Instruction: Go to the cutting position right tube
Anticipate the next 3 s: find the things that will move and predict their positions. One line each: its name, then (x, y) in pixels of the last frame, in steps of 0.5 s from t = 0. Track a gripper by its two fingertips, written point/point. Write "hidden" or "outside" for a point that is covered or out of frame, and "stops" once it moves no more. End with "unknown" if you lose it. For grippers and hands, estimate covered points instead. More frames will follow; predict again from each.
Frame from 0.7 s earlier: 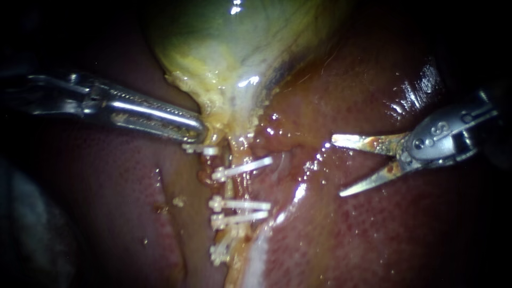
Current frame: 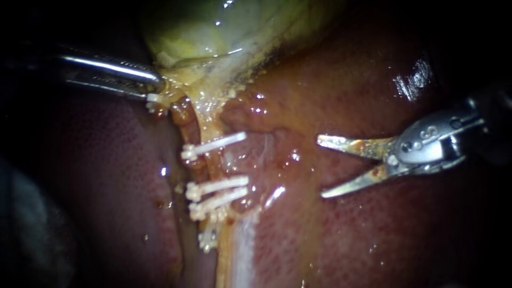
right gripper: (318, 139)/(322, 195) (261, 149)/(252, 194) (234, 147)/(211, 185) (205, 158)/(184, 191) (171, 160)/(160, 196) (156, 164)/(156, 207) (148, 166)/(154, 213)

